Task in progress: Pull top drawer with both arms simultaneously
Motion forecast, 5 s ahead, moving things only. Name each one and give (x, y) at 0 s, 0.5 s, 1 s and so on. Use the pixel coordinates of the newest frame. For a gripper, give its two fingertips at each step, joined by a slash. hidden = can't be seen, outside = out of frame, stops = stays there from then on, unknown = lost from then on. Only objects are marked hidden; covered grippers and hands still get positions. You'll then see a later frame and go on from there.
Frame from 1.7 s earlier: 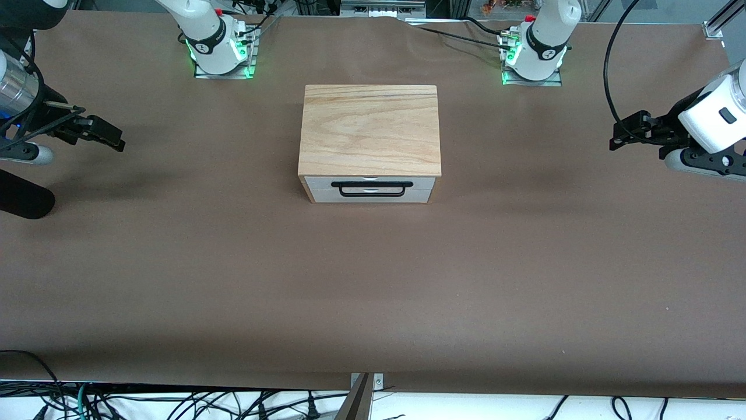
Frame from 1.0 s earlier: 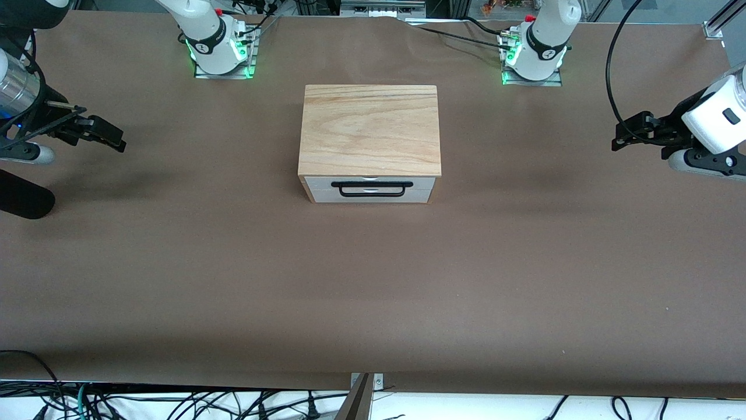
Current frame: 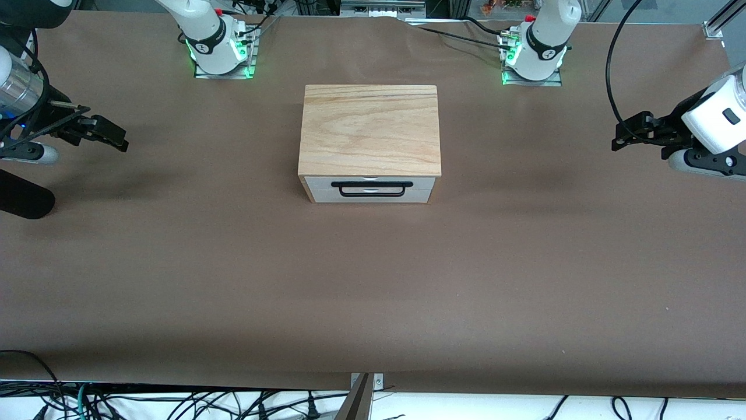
robot's left gripper: (614, 146)/(659, 154) (614, 146)/(659, 154) (614, 146)/(659, 154) (612, 148)/(657, 156) (583, 163)/(624, 172) (554, 183)/(590, 192) (498, 197)/(526, 207) (453, 207)/(469, 221) (430, 209)/(440, 223) (418, 201)/(424, 213) (401, 190)/(406, 201)
robot's right gripper: (80, 142)/(123, 148) (81, 141)/(123, 147) (87, 142)/(129, 148) (102, 142)/(145, 145) (146, 154)/(186, 154) (198, 165)/(228, 158) (238, 185)/(256, 175) (277, 201)/(281, 188) (322, 200)/(324, 191) (340, 201)/(342, 192) (343, 197)/(344, 192)

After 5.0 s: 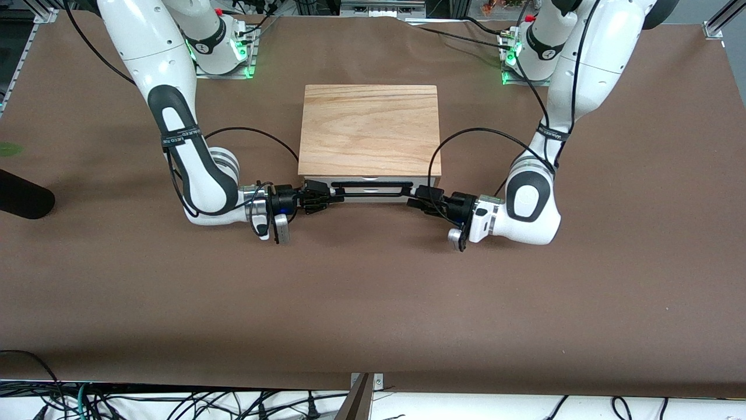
wooden drawer with white front and black handle: (369, 142) (369, 142) (369, 142) (369, 143) (369, 147) (368, 159) (368, 171) (367, 182) (367, 191) (367, 200) (367, 209)
robot's left gripper: (400, 190)/(406, 201) (394, 185)/(398, 194) (393, 188)/(395, 191) (394, 188)/(395, 191) (393, 194)/(394, 197) (392, 208)/(393, 211) (391, 222)/(392, 225) (391, 231)/(392, 234) (391, 243)/(393, 246) (391, 252)/(393, 255) (392, 260)/(394, 263)
robot's right gripper: (343, 196)/(344, 192) (344, 193)/(345, 190) (344, 193)/(344, 190) (343, 193)/(344, 190) (342, 198)/(343, 194) (341, 211)/(341, 208) (339, 225)/(340, 222) (338, 233)/(339, 231) (338, 245)/(338, 242) (337, 254)/(338, 252) (338, 262)/(339, 260)

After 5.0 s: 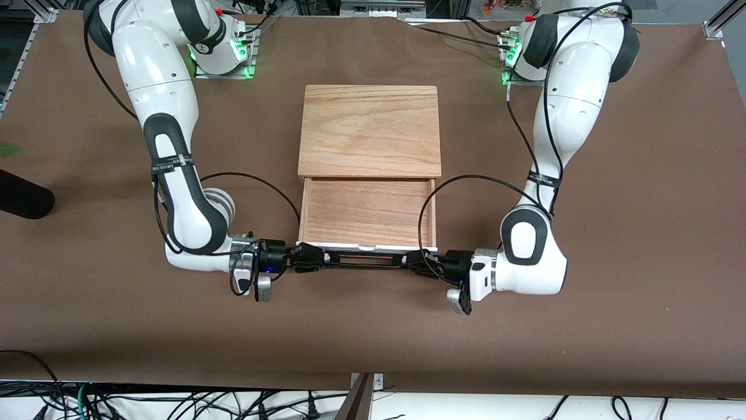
robot's left gripper: (392, 260)/(394, 263) (397, 265)/(399, 267) (400, 268)/(404, 271) (398, 268)/(402, 271) (394, 267)/(398, 270) (389, 265)/(396, 270) (388, 263)/(399, 271) (387, 262)/(401, 271) (386, 264)/(401, 272) (395, 255)/(409, 265) (410, 245)/(424, 256)
robot's right gripper: (338, 262)/(339, 260) (332, 269)/(334, 264) (316, 275)/(321, 260) (312, 274)/(318, 258) (312, 274)/(318, 258) (312, 274)/(318, 258) (312, 274)/(318, 258) (310, 275)/(316, 259) (303, 274)/(311, 256) (280, 273)/(293, 253) (257, 266)/(271, 244)

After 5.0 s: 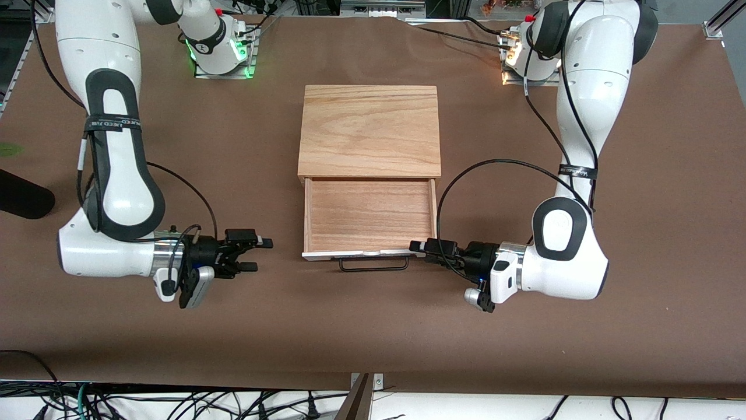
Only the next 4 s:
robot's left gripper: (410, 245)/(424, 256) (426, 237)/(442, 252) (456, 228)/(476, 246) (509, 225)/(534, 245) (549, 221)/(580, 244) (604, 213)/(644, 236) (648, 188)/(699, 204) (641, 175)/(691, 182) (618, 160)/(665, 162)
robot's right gripper: (256, 265)/(270, 244) (204, 240)/(229, 220) (145, 213)/(176, 196) (83, 183)/(124, 166) (80, 146)/(124, 137) (68, 150)/(113, 144) (50, 151)/(96, 147) (43, 150)/(89, 147) (40, 152)/(86, 149)

